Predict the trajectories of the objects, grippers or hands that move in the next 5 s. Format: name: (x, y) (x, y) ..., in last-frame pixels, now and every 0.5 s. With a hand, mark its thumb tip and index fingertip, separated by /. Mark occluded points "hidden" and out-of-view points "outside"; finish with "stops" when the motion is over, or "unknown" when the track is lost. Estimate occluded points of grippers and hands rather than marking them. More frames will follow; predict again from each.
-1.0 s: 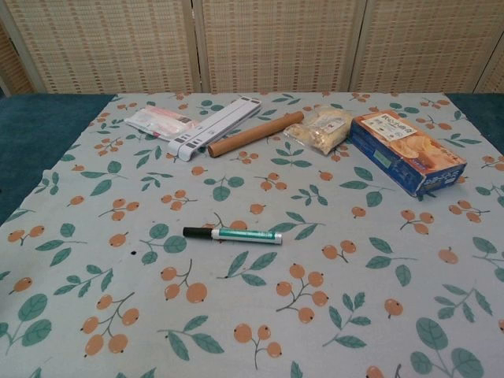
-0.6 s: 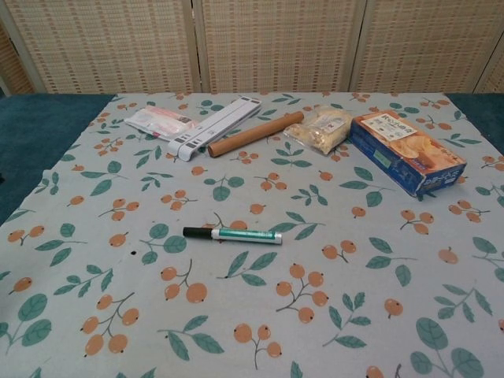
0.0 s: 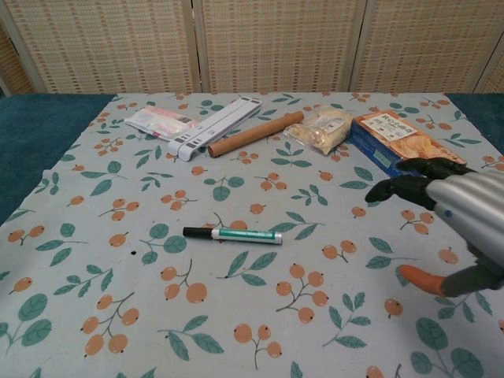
green and white marker: (243, 235) (243, 235) (243, 235) (245, 240) (250, 243) (256, 230) (252, 228) (241, 221) (232, 219) stops
black marker cap: (198, 233) (198, 233) (198, 233) (200, 239) (206, 243) (210, 227) (205, 225) (193, 217) (182, 214) (182, 217) (182, 219)
left robot hand: outside outside outside outside outside (0, 193)/(25, 147) (91, 207)/(98, 187) (144, 223)/(143, 208) (169, 227)/(167, 211) (177, 227)/(170, 215) (180, 227)/(170, 216)
right robot hand: (400, 269)/(367, 199) (280, 249)/(263, 208) (254, 246)/(242, 217) (245, 251)/(237, 234) (251, 253)/(245, 238) (256, 238)/(252, 223) (254, 237)/(249, 221) (241, 230)/(237, 214) (230, 228)/(227, 213) stops

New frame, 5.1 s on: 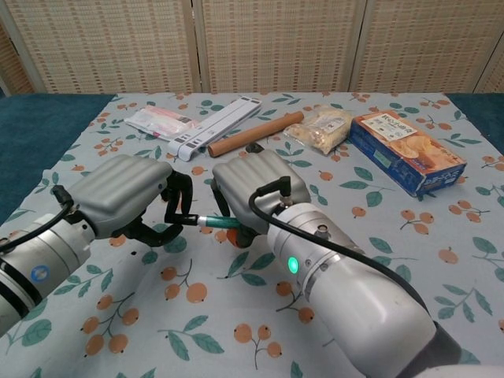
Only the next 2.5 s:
green and white marker: (232, 223) (232, 223) (237, 217) (250, 220) (271, 232) (272, 233)
black marker cap: (182, 219) (184, 213) (186, 208) (182, 203) (170, 222) (178, 234)
left robot hand: (180, 227)/(170, 216) (182, 220)/(172, 211) (184, 215)/(172, 204) (179, 210)/(161, 195) (164, 227)/(156, 206) (159, 230)/(174, 186)
right robot hand: (231, 232)/(228, 217) (231, 232)/(228, 217) (237, 227)/(234, 210) (253, 230)/(250, 214) (278, 242)/(267, 216) (289, 244)/(255, 181)

